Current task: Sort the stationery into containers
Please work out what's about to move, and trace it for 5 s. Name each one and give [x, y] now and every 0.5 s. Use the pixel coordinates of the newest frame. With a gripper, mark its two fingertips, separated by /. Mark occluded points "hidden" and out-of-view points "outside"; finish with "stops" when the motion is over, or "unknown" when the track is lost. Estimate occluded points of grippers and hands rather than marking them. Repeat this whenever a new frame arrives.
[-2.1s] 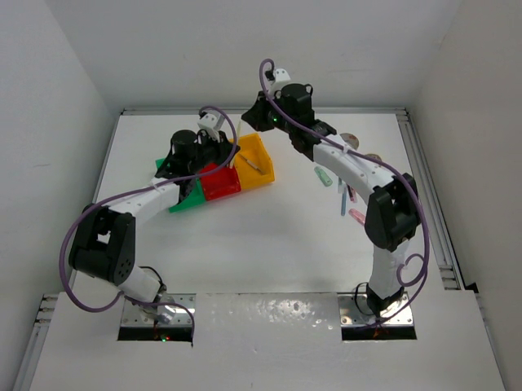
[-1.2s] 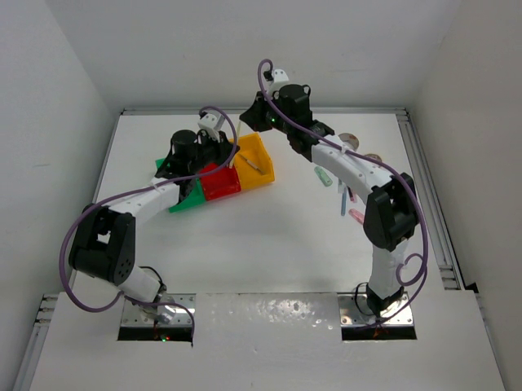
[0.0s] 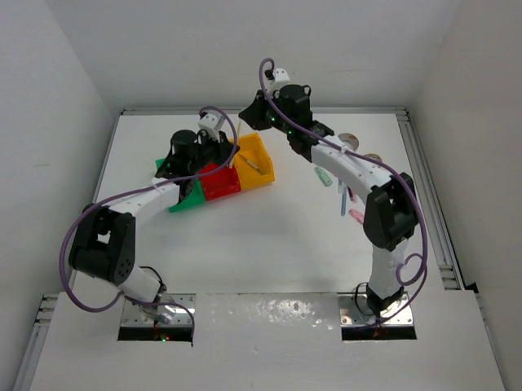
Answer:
pale yellow pen: [235, 144] [235, 146] [236, 147] [238, 144] [237, 142] [238, 138] [232, 120] [224, 101] [225, 93] [234, 107] [243, 118]
robot's left gripper: [240, 146]/[241, 147] [239, 147]/[240, 148] [239, 147]/[240, 147] [242, 139]/[242, 139] [239, 135]/[240, 135] [240, 136]/[241, 136] [235, 124]/[236, 124] [221, 85]/[222, 85] [232, 96]/[233, 97] [247, 119]/[248, 120] [249, 123]/[249, 123]
robot's right gripper: [241, 113]/[241, 113] [240, 118]/[240, 118] [239, 123]/[239, 123] [240, 118]/[240, 118] [238, 120]/[238, 120] [237, 124]/[237, 124] [242, 147]/[242, 147] [252, 193]/[252, 193] [258, 158]/[267, 153] [247, 112]/[259, 103] [238, 113]/[240, 112]

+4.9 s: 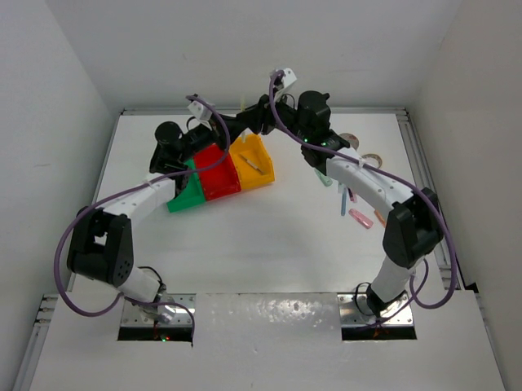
pale yellow pen: [243, 119] [241, 110] [248, 134] [252, 155] [251, 163] [250, 167] stops
light blue pen: [343, 200] [343, 200] hidden hidden hidden hidden hidden [343, 200] [343, 200] [330, 184] [297, 141]
robot's left gripper: [249, 122]/[249, 123] [236, 115]/[254, 132] [186, 120]/[213, 126] [184, 126]/[211, 131] [183, 125]/[210, 130] [183, 125]/[210, 130] [183, 124]/[210, 129] [179, 124]/[207, 128] [174, 130]/[202, 132] [169, 132]/[197, 132] [168, 134]/[196, 134]
robot's right gripper: [238, 114]/[243, 110] [237, 99]/[237, 99] [244, 129]/[244, 129] [245, 152]/[245, 152] [245, 156]/[246, 155] [243, 156]/[246, 154] [242, 156]/[246, 154] [303, 119]/[305, 119] [334, 197]/[347, 199] [341, 201]/[343, 201] [337, 164]/[337, 164]

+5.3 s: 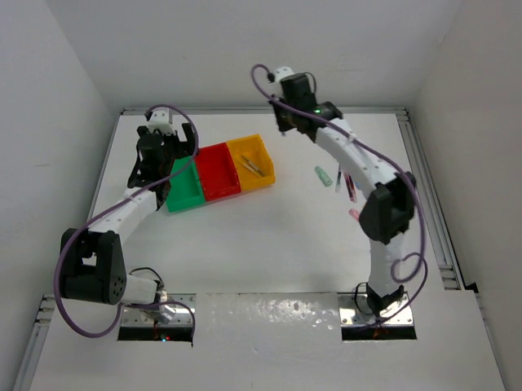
light blue pen: [281, 120] [261, 144] [259, 163] stops
dark green pen with clear cap: [338, 175] hidden hidden [338, 175] [338, 175] [338, 175] [309, 150] [268, 140] [250, 159] [243, 167] [243, 167]
robot's left gripper: [166, 135]/[194, 134] [161, 135]/[189, 133] [161, 134]/[189, 131] [162, 133]/[189, 130] [163, 133]/[191, 132] [161, 140]/[188, 138] stops
robot's right gripper: [280, 120]/[280, 120] [254, 153]/[254, 153] [247, 156]/[258, 150] [330, 134]/[332, 134] [336, 176]/[341, 177] [340, 178]/[341, 178] [335, 158]/[335, 158] [246, 137]/[246, 137] [251, 161]/[252, 161] [266, 132]/[266, 132] [347, 183]/[350, 184]

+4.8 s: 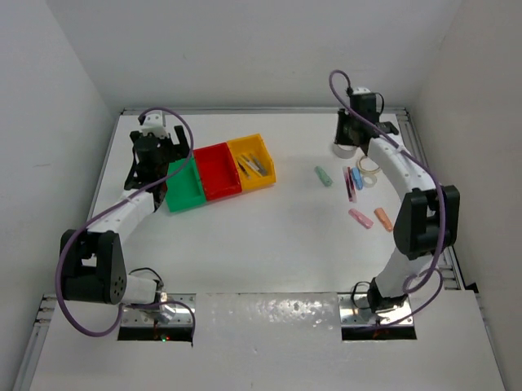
pink and black pen: [348, 184] [348, 184] [348, 184] [348, 184] [343, 176] [293, 142] [247, 157] [246, 164] stops
robot's right gripper: [335, 137]/[340, 137] [350, 183]/[352, 183] [350, 185]/[351, 185] [348, 187]/[350, 187] [347, 187]/[347, 187] [273, 117]/[273, 117] [249, 161]/[249, 161] [246, 159]/[254, 154] [348, 155]/[358, 157] [352, 190]/[361, 191] [353, 190]/[353, 190]

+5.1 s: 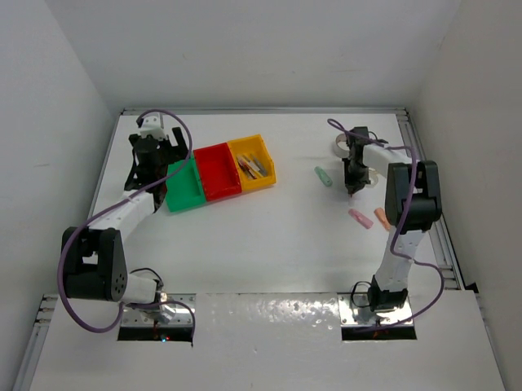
red pen with clear cap: [352, 187] [269, 122] [255, 152] [255, 160] stops
green highlighter: [323, 176] [323, 176] hidden hidden [323, 176] [323, 177] [324, 178] [244, 158] [221, 159] [221, 165] [222, 171]
robot's left gripper: [156, 143]/[183, 139] [158, 144]/[184, 140] [155, 145]/[181, 141] [155, 145]/[181, 141] [155, 145]/[181, 141] [152, 146]/[179, 142] [118, 147]/[148, 144] [106, 208]/[137, 200] stops
robot's right gripper: [351, 191]/[351, 191] [275, 121]/[275, 121] [256, 161]/[256, 161] [248, 162]/[258, 159] [298, 154]/[318, 152] [314, 178]/[327, 175] [323, 181]/[325, 181] [228, 143]/[231, 142] [220, 178]/[223, 177] [211, 173]/[223, 167] [276, 129]/[291, 126]

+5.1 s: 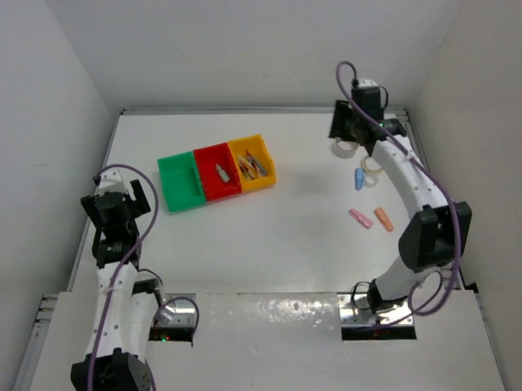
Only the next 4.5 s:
pink highlighter: [360, 218] [360, 218] [360, 218] [356, 221] [289, 186] [219, 155] [219, 175] [216, 182] stops
robot's right gripper: [330, 131]/[347, 133] [355, 187]/[370, 191] [352, 213]/[371, 214] [357, 219]/[360, 219] [293, 172]/[297, 171] [216, 156]/[219, 155] [205, 165]/[219, 162] [299, 143]/[317, 143] [380, 210]/[399, 214] [386, 215]/[389, 216]

